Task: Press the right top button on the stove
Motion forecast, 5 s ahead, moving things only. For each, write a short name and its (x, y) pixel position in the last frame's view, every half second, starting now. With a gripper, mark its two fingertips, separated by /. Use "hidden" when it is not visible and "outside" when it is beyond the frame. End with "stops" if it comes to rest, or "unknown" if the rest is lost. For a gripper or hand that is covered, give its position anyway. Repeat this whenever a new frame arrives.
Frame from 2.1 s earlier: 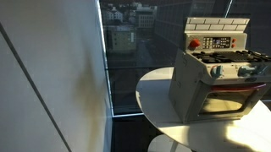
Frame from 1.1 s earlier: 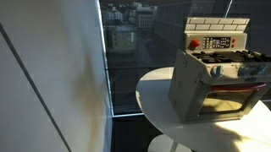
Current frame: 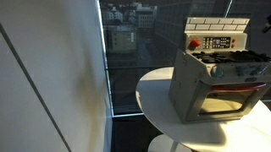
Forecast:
black robot gripper: (267, 32)/(269, 37) (255, 35)/(269, 40) (244, 38)/(263, 41) (237, 39)/(255, 43) (236, 39)/(254, 43) (236, 39)/(254, 43) (236, 39)/(253, 43) (235, 39)/(253, 43) (235, 39)/(252, 43) (235, 39)/(253, 43) (238, 39)/(255, 43)

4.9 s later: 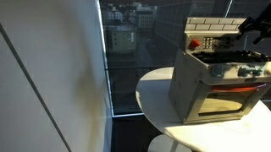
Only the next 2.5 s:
black robot gripper: (237, 39)/(254, 43) (243, 38)/(262, 42) (255, 37)/(268, 42) outside outside outside

